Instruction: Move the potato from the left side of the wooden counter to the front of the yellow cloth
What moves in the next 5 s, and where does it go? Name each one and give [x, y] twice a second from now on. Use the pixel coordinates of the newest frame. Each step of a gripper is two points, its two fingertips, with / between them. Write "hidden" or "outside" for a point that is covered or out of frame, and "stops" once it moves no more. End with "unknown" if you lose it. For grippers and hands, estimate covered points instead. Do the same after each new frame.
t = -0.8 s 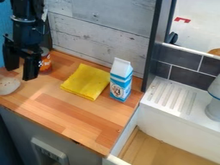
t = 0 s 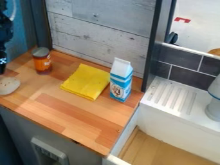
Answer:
beige potato: [7, 86] [6, 85] [5, 84] [5, 82] [9, 83] [11, 83] [11, 83] [9, 68] [26, 68] [65, 94] [80, 122]
black robot gripper: [0, 64]/[1, 73] [0, 77]/[6, 86] [0, 83]/[9, 92] [0, 82]/[7, 91] [0, 84]/[8, 93] [0, 86]/[6, 92] [0, 86]/[3, 90] [0, 71]/[1, 75] [12, 72]/[15, 76] [41, 100]/[51, 104] [60, 128]/[68, 134]

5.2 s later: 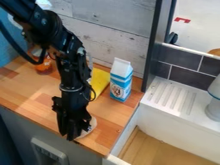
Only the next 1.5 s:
beige potato: [82, 127] [89, 121] stops
black robot gripper: [63, 134]/[71, 140] [53, 122]/[70, 130] [21, 75]/[42, 83] [23, 49]/[40, 57]

